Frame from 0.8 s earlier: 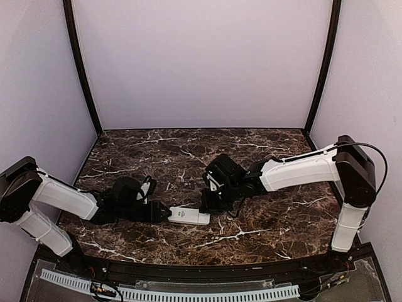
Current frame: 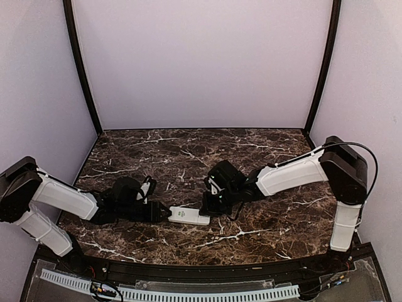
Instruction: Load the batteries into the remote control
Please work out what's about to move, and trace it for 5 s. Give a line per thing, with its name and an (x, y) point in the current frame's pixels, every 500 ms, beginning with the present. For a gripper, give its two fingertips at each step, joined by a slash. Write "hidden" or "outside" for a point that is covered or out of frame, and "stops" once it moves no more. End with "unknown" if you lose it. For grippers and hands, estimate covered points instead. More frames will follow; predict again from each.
white remote control: (189, 216) (189, 216) (189, 216) (188, 216) (189, 216) (191, 217) (192, 217) (191, 217) (191, 217) (187, 196) (183, 149)
robot's left gripper: (162, 214)/(171, 213) (162, 214)/(169, 214) (158, 214)/(159, 214) (161, 213)/(162, 213) (170, 212)/(171, 212) (164, 211)/(166, 211) (130, 184)/(151, 182) (124, 187)/(145, 185) (124, 188)/(144, 185) (132, 185)/(149, 184) (164, 162)/(168, 178)
robot's right gripper: (201, 213)/(201, 213) (209, 204)/(209, 204) (218, 219)/(218, 219) (218, 219)/(218, 219) (211, 219)/(211, 219) (225, 214)/(229, 214) (174, 212)/(189, 191) (177, 225)/(184, 208) (179, 222)/(183, 210) (172, 195)/(180, 185) (170, 142)/(175, 132)

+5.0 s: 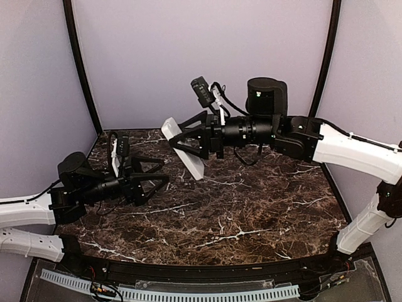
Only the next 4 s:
white remote control: (183, 148) (178, 150) (175, 152) (174, 156) (175, 167) (191, 197) (197, 210) stops
robot's left gripper: (164, 162)/(168, 178) (182, 150)/(180, 170) (184, 152)/(182, 165) (185, 152)/(184, 164) (180, 162)/(187, 170) (188, 196)/(199, 205) (191, 208)/(201, 218) (193, 203)/(208, 217) (120, 149)/(144, 149)
robot's right gripper: (170, 142)/(175, 132) (165, 143)/(168, 132) (164, 144)/(167, 133) (160, 150)/(164, 139) (175, 142)/(191, 128) (218, 152)/(244, 148) (222, 167)/(250, 160) (245, 154)/(272, 153) (287, 154)/(309, 159)

